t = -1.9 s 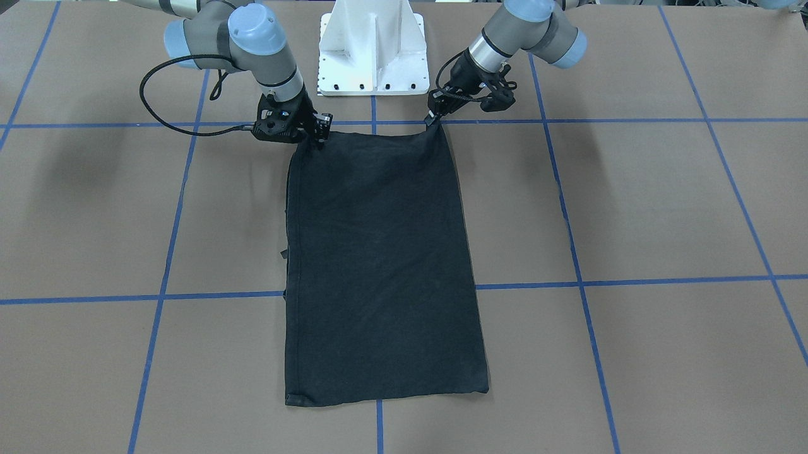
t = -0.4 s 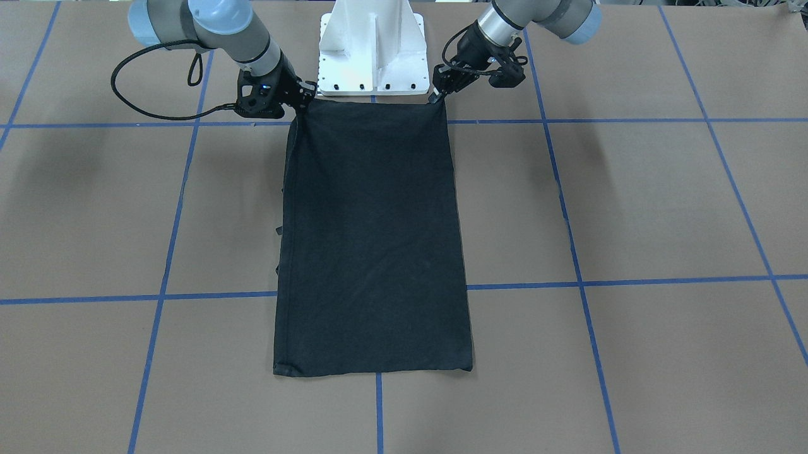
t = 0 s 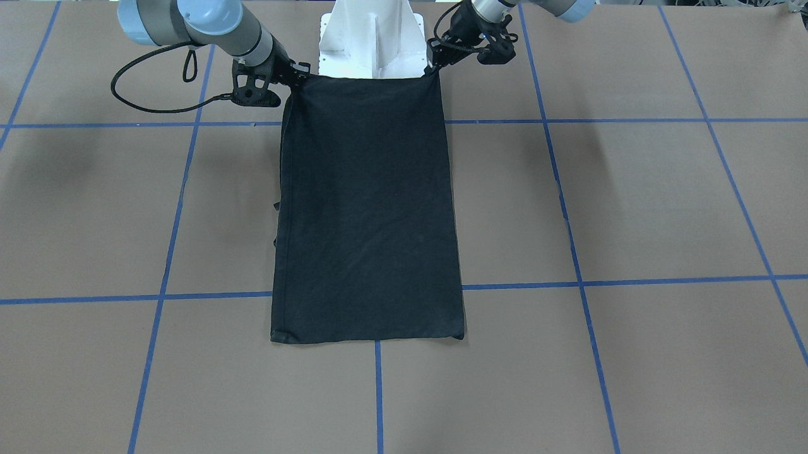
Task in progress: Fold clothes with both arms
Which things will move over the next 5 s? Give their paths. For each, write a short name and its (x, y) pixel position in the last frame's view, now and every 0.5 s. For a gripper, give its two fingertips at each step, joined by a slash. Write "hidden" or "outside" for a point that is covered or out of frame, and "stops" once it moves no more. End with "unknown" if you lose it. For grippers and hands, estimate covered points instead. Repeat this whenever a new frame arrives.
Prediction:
black garment: (367, 212) (372, 197) (377, 191) (378, 209) (379, 226) (380, 239) (382, 244) (383, 250) stops
robot's left gripper: (426, 77)/(426, 77) (422, 46)/(421, 46) (429, 59)/(428, 59) (440, 107)/(439, 107) (457, 189)/(456, 189) (469, 248)/(468, 248) (475, 264)/(474, 264) (479, 275)/(478, 276) (475, 296)/(466, 299) (517, 310)/(487, 324) (533, 299)/(502, 311)
robot's right gripper: (299, 87)/(298, 87) (297, 74)/(296, 74) (292, 88)/(291, 88) (287, 139)/(286, 139) (293, 209)/(292, 209) (295, 255)/(294, 255) (294, 265)/(293, 265) (296, 272)/(295, 271) (307, 275)/(298, 272) (317, 283)/(278, 271) (361, 252)/(318, 252)

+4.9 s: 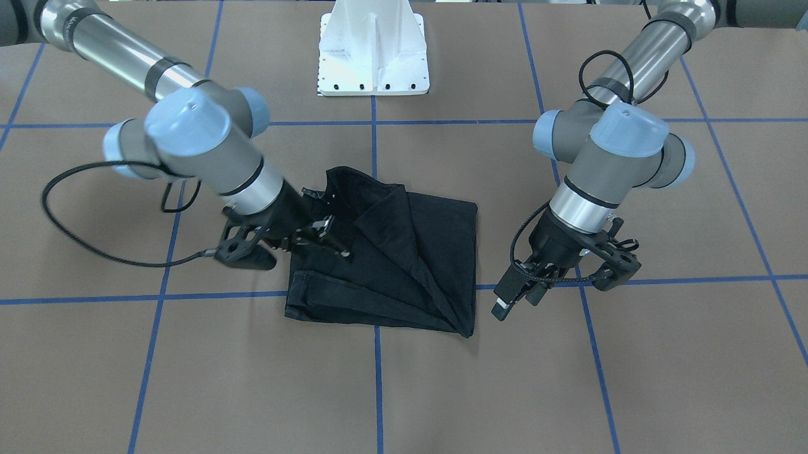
robot's left gripper: (529, 304)/(498, 317) (552, 281)/(520, 288) (570, 269)/(538, 275) (582, 260)/(551, 266) (585, 259)/(555, 265) stops
robot's right gripper: (349, 261)/(307, 259) (394, 218)/(351, 229) (408, 187)/(364, 203) (420, 173)/(382, 188) (412, 182)/(384, 195) (406, 188)/(385, 198) (408, 189)/(393, 196) (410, 191)/(394, 198) (407, 193)/(396, 199) (403, 194)/(402, 194) (397, 192)/(397, 192)

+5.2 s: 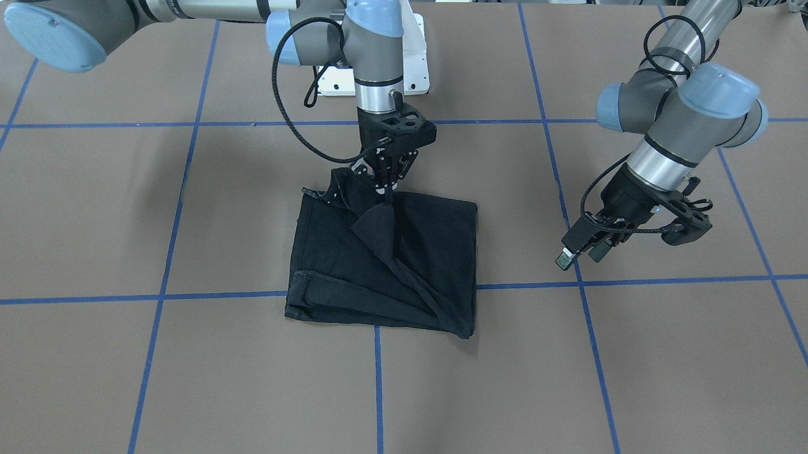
robot's left gripper: (591, 260)/(561, 267) (588, 258)/(558, 264) (587, 257)/(556, 263) (586, 257)/(556, 263) (581, 259)/(550, 264) (614, 270)/(579, 272) (704, 288)/(655, 284) (790, 283)/(734, 278) outside outside outside
robot's right gripper: (388, 201)/(388, 201) (337, 249)/(337, 250) (302, 298)/(302, 298) (298, 308)/(293, 310) (322, 296)/(286, 311) (300, 268)/(243, 289) (198, 230)/(131, 247) (97, 221)/(29, 229) outside outside outside

